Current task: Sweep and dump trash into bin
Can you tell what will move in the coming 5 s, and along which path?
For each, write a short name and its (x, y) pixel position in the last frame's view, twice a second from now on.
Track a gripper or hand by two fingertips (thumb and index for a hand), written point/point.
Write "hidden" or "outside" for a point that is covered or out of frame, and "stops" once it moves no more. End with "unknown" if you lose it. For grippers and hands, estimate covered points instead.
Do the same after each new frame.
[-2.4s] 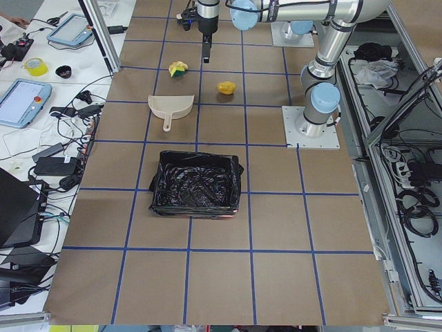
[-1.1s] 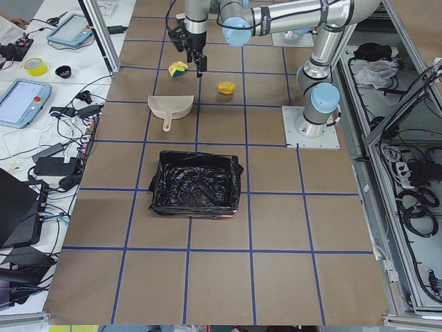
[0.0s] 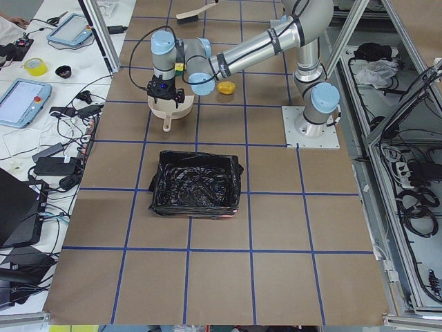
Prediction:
beige dustpan: (171, 109) (171, 109) (171, 109) (171, 109) (171, 108) (171, 108) (169, 100) (169, 96) stops
beige hand brush with black bristles: (194, 14) (194, 14) (194, 14) (194, 14) (194, 13) (194, 12) (195, 13) (198, 21) (201, 33) (204, 45) (205, 52)
robot's left gripper: (176, 107)/(157, 103) (171, 117)/(151, 114) (173, 121)/(154, 119) (175, 124)/(156, 123) (176, 125)/(160, 125) (171, 124)/(164, 123) (165, 115)/(158, 114) (166, 108)/(160, 107) (168, 112)/(161, 111) stops
robot's right gripper: (216, 3)/outside (214, 6)/outside (213, 9)/(207, 1) (213, 10)/(208, 4) (212, 9)/(210, 6) (212, 6)/(210, 4) (213, 7)/(212, 5) (217, 14)/(216, 11) (218, 30)/(218, 27) (218, 47)/(218, 45) (216, 52)/(217, 49)

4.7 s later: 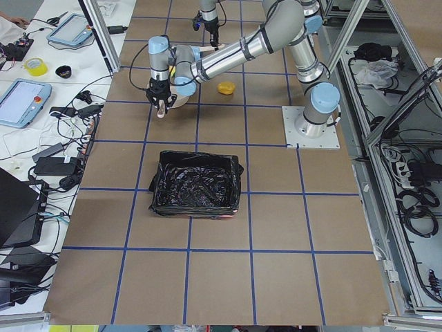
beige hand brush with black bristles: (206, 50) (205, 54) (204, 57) (204, 62) (205, 71) (204, 75) (197, 65) (192, 56) (196, 74) (202, 72) (210, 61)
robot's right gripper: (217, 51)/(217, 48) (216, 53)/(217, 50) (217, 57)/(218, 55) (218, 66)/(218, 64) (220, 80)/(220, 77) (222, 70)/(222, 68) (214, 51)/(214, 49) (206, 53)/(206, 50) (207, 70)/(207, 68) (219, 81)/(219, 79) (217, 60)/(217, 57)

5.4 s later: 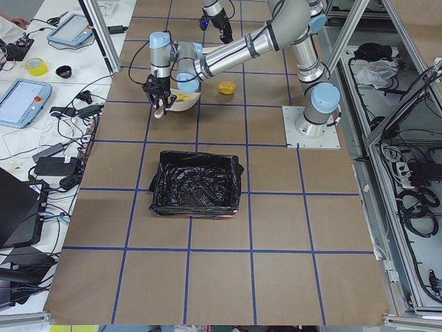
beige dustpan: (179, 100) (192, 103) (204, 105) (217, 108) (217, 108) (216, 107) (216, 107) (215, 104) (215, 101) (213, 98) (204, 91)
beige hand brush with black bristles: (215, 51) (223, 58) (231, 64) (239, 71) (230, 82) (227, 88) (224, 93) (222, 82) (220, 68) (216, 55) (205, 38)
yellow-brown toy potato: (227, 88) (226, 88) (225, 88) (224, 88) (220, 92) (217, 97) (213, 101) (213, 97) (212, 92) (211, 87) (200, 81)
pale yellow toy croissant: (180, 98) (194, 100) (207, 103) (221, 106) (221, 106) (220, 106) (219, 105) (219, 102) (219, 98) (219, 94) (209, 88)
robot's left gripper: (165, 114)/(158, 113) (186, 118)/(180, 116) (203, 121)/(196, 119) (207, 124)/(201, 122) (207, 123)/(200, 122) (206, 123)/(199, 121) (205, 122)/(199, 120) (207, 120)/(200, 119) (207, 119)/(201, 117) (205, 113)/(199, 112) (194, 106)/(187, 104)
robot's right gripper: (232, 48)/(233, 45) (250, 50)/(252, 47) (260, 61)/(262, 58) (258, 74)/(260, 71) (248, 90)/(250, 87) (241, 98)/(243, 95) (241, 98)/(242, 95) (239, 97)/(240, 95) (238, 81)/(240, 78) (236, 69)/(237, 65) (223, 44)/(224, 40)

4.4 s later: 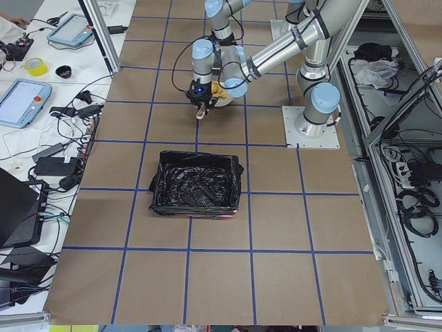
beige dustpan: (214, 99) (205, 91) (198, 92) (194, 110) (185, 136) (178, 153) (170, 167) (165, 173) (164, 162) (163, 151) (164, 144)
beige hand brush with black bristles: (218, 57) (207, 40) (197, 25) (189, 11) (190, 13) stops
yellow-green sponge: hidden hidden hidden hidden (168, 143) (165, 153) (162, 166) (165, 173) (180, 173) (194, 172) (199, 170)
yellow-brown toy potato: (212, 88) (201, 82) (192, 83) (185, 100) (179, 128) (179, 143) (180, 157) (187, 168) (206, 173) (223, 178) (223, 178)
pale yellow toy croissant: (220, 95) (211, 89) (202, 91) (196, 110) (190, 141) (182, 157) (173, 170) (173, 180) (188, 183) (201, 186) (201, 186)
robot's left gripper: (206, 114)/(200, 113) (195, 106)/(188, 104) (184, 113)/(177, 111) (174, 136)/(166, 133) (162, 165)/(154, 161) (146, 190)/(139, 184) (131, 190)/(126, 182) (125, 180)/(122, 171) (120, 160)/(119, 150) (126, 159)/(126, 148) (127, 146)/(126, 135)
robot's right gripper: (236, 71)/(238, 67) (225, 47)/(226, 43) (211, 23)/(211, 19) (207, 10)/(208, 7) (208, 13)/(208, 11) (209, 14)/(209, 12) (210, 14)/(210, 11) (210, 14)/(210, 12) (209, 15)/(209, 7) (205, 6)/outside outside

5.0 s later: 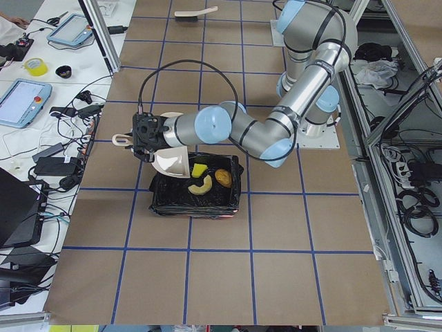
beige dustpan: (164, 144) (167, 126) (169, 108) stops
person's hand: (28, 23)/(26, 28) (28, 23)/(26, 28) (28, 23)/(26, 28) (28, 23)/(26, 28) (28, 23)/(26, 28) (28, 23)/(26, 28) (28, 23)/(26, 28) (49, 12)/(50, 16) (67, 3)/(72, 6) (69, 3)/(74, 7) (72, 3)/(76, 8)
robot's left gripper: (127, 146)/(126, 136) (137, 126)/(133, 118) (152, 120)/(146, 116) (159, 123)/(152, 121) (158, 128)/(152, 127) (160, 125)/(153, 123) (162, 123)/(156, 122) (165, 124)/(158, 123) (166, 123)/(159, 122) (170, 121)/(157, 119) (163, 109)/(150, 101)

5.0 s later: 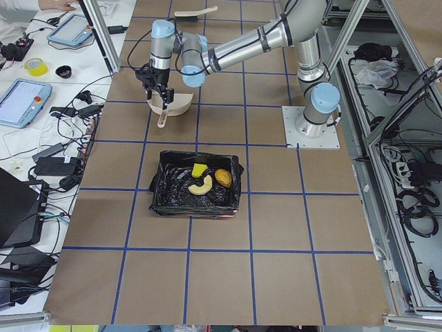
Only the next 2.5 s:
robot's left gripper: (163, 109)/(150, 101) (163, 93)/(155, 79) (174, 80)/(169, 67) (190, 69)/(190, 57) (194, 61)/(198, 48) (199, 58)/(203, 44)

